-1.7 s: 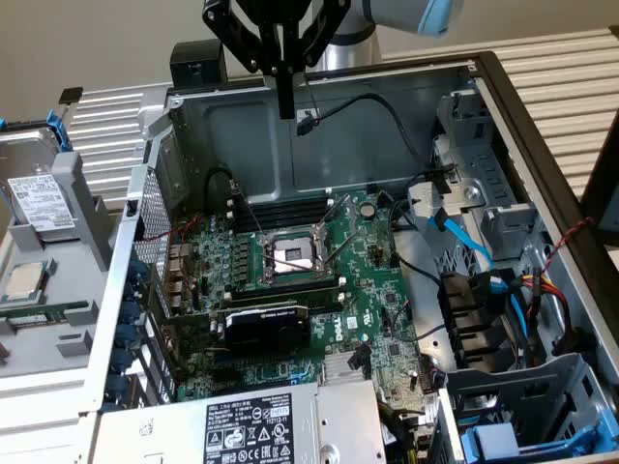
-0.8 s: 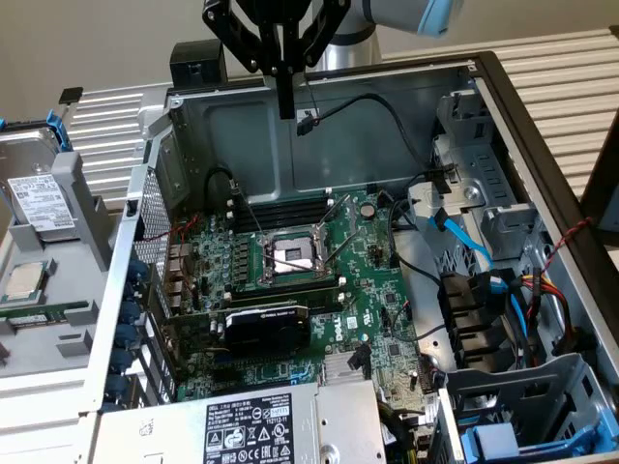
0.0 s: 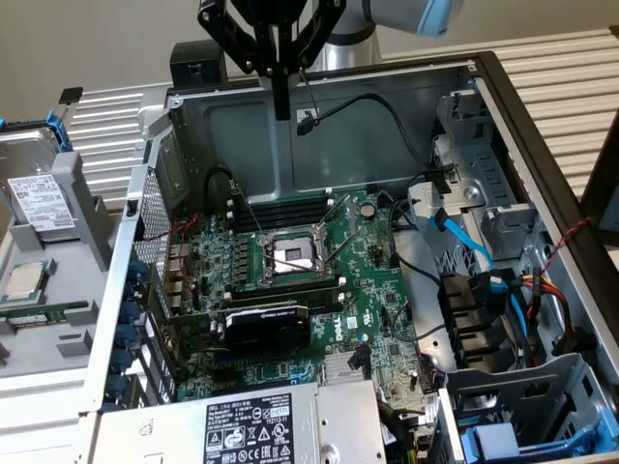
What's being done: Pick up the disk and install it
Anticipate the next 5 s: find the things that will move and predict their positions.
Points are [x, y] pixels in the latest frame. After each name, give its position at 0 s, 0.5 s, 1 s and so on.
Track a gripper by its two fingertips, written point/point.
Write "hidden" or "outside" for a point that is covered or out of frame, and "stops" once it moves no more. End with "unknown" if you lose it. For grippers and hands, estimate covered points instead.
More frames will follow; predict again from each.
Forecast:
black two-finger gripper: [280, 120]/[287, 119] [263, 123]/[271, 122] [247, 126]/[255, 125] [231, 130]/[239, 129] [218, 131]/[226, 130] [209, 130]/[217, 129] [192, 131]/[200, 130] [176, 130]/[184, 129] [167, 122]/[174, 121] [153, 115]/[161, 114] [134, 113]/[142, 112]

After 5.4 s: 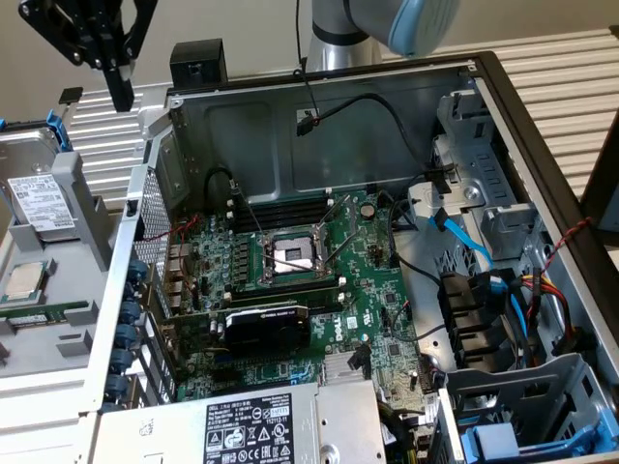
black two-finger gripper: [120, 111]/[128, 110] [103, 107]/[111, 106] [90, 101]/[97, 100] [77, 95]/[85, 94] [68, 90]/[75, 89] [54, 86]/[62, 85] [34, 86]/[43, 85] [17, 85]/[26, 84] [2, 82]/[11, 81] outside outside

